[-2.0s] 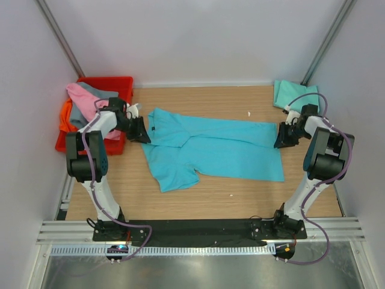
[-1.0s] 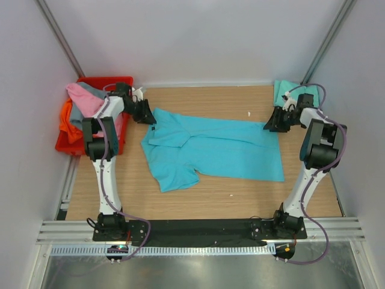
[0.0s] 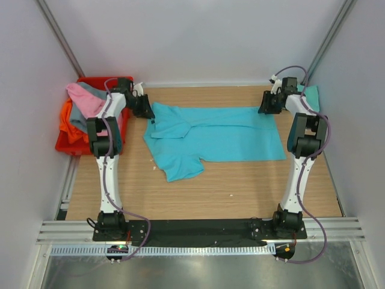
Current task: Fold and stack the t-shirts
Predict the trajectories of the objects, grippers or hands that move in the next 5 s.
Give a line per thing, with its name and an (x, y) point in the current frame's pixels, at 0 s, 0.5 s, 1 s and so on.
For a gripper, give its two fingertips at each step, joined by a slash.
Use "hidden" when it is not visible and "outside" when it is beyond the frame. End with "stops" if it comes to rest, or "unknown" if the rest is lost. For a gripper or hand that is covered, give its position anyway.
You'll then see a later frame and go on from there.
robot's left gripper: (152, 118)/(155, 117) (143, 105)/(152, 103) (151, 154)/(159, 148) (147, 156)/(156, 150) (152, 168)/(161, 161) (154, 170)/(163, 163) (155, 168)/(163, 162) (161, 172)/(168, 168) (165, 176)/(171, 173) (168, 178)/(171, 177) (170, 178)/(170, 178)
robot's right gripper: (258, 112)/(264, 112) (261, 110)/(279, 110) (279, 133)/(287, 135) (273, 146)/(277, 152) (280, 150)/(287, 155) (279, 155)/(285, 160) (279, 157)/(281, 158) stops

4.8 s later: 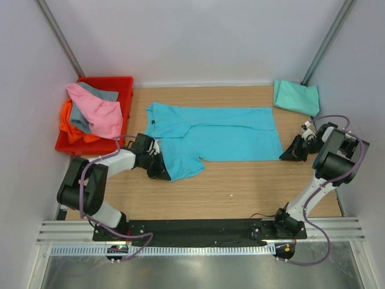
turquoise t-shirt: (208, 137) (210, 135) (211, 131) (209, 127) (209, 124) (209, 123) (209, 122) (209, 122) (210, 122) (210, 122) (211, 125)
robot's left gripper: (170, 179)/(170, 179) (169, 156)/(169, 156) (166, 144)/(166, 144) (166, 133)/(166, 133) (165, 109)/(165, 108) (160, 115)/(167, 112) (167, 135)/(172, 132) (166, 141)/(171, 139) (166, 140)/(170, 138) (166, 140)/(170, 138) (161, 152)/(164, 150)
robot's right gripper: (280, 158)/(281, 158) (283, 152)/(283, 152) (288, 136)/(289, 136) (285, 123)/(285, 124) (267, 107)/(268, 108) (263, 106)/(272, 111) (252, 116)/(260, 119) (251, 126)/(259, 129) (253, 125)/(262, 128) (255, 126)/(264, 129) (254, 138)/(263, 140)

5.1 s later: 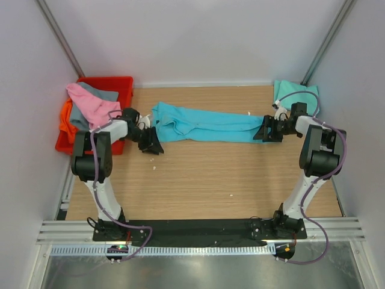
robot's left gripper: (160, 153)/(164, 152) (159, 131)/(163, 130) (159, 136)/(162, 135) (157, 142)/(161, 141) (155, 140)/(159, 139) (171, 135)/(175, 134) (181, 129)/(186, 133) (176, 130)/(181, 135) (182, 135)/(186, 140) (181, 137)/(185, 141) (182, 136)/(184, 138)
robot's right gripper: (254, 139)/(263, 140) (255, 140)/(264, 142) (258, 131)/(268, 133) (258, 132)/(267, 134) (257, 136)/(266, 138) stops

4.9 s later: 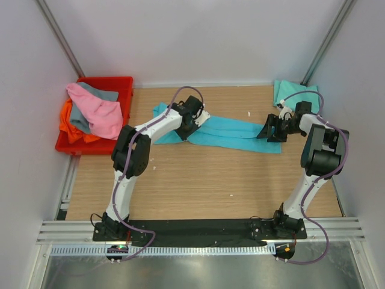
robot's left gripper: (181, 136)/(184, 138) (184, 132)/(184, 132) (180, 98)/(182, 99) (166, 106)/(177, 114) (161, 127)/(172, 134) (153, 133)/(162, 138) (145, 133)/(155, 138) (146, 117)/(156, 121) (160, 121)/(169, 125) (163, 115)/(172, 119) (166, 118)/(168, 118)
robot's right gripper: (258, 137)/(267, 140) (259, 137)/(268, 140) (259, 137)/(269, 140) (261, 137)/(269, 141) (262, 135)/(271, 138) (263, 135)/(272, 139) (265, 131)/(276, 135) (265, 130)/(276, 134) (254, 126)/(265, 129) (254, 129)/(264, 132) (254, 131)/(265, 134)

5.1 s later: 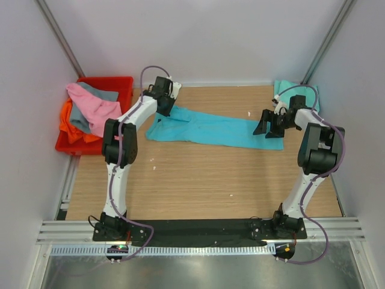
turquoise t-shirt: (212, 129) (212, 129) (212, 129) (212, 129) (212, 127) (209, 128) (204, 131) (205, 131) (203, 134) (199, 141) (194, 147)
robot's left gripper: (167, 114)/(167, 114) (162, 104)/(169, 106) (153, 110)/(162, 113) (171, 126)/(176, 127) (169, 128)/(174, 129) (168, 115)/(174, 116) (162, 103)/(170, 104) (212, 132)/(216, 135) (224, 146)/(229, 148) (234, 169)/(238, 172) (202, 186)/(206, 189)
robot's right gripper: (254, 134)/(265, 136) (253, 135)/(264, 138) (254, 135)/(265, 137) (258, 122)/(270, 123) (260, 129)/(272, 129) (246, 151)/(259, 148) (231, 156)/(244, 150) (240, 127)/(255, 123) (241, 113)/(254, 113) (249, 113)/(262, 114) (249, 114)/(261, 116)

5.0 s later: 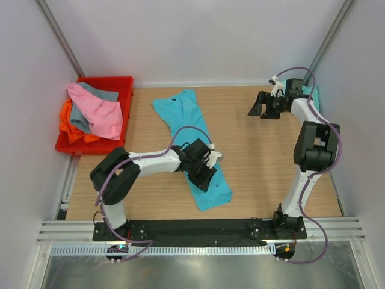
turquoise t-shirt: (194, 148) (189, 146) (188, 146) (191, 146) (198, 145) (205, 149) (206, 151) stops
robot's left gripper: (202, 185)/(206, 189) (181, 160)/(186, 163) (180, 173)/(185, 176) (183, 177)/(188, 179) (186, 180)/(191, 183) (195, 188)/(200, 192) (199, 184)/(204, 187) (199, 191)/(204, 195) (203, 197)/(207, 202) (205, 189)/(209, 194) (177, 131)/(191, 138)
robot's right gripper: (249, 114)/(261, 116) (234, 107)/(244, 108) (190, 109)/(196, 112) (191, 108)/(196, 112) (200, 110)/(211, 111) (206, 113)/(218, 113) (210, 109)/(223, 108) (207, 107)/(220, 105) (207, 105)/(221, 103) (210, 104)/(225, 102) (236, 79)/(253, 80)

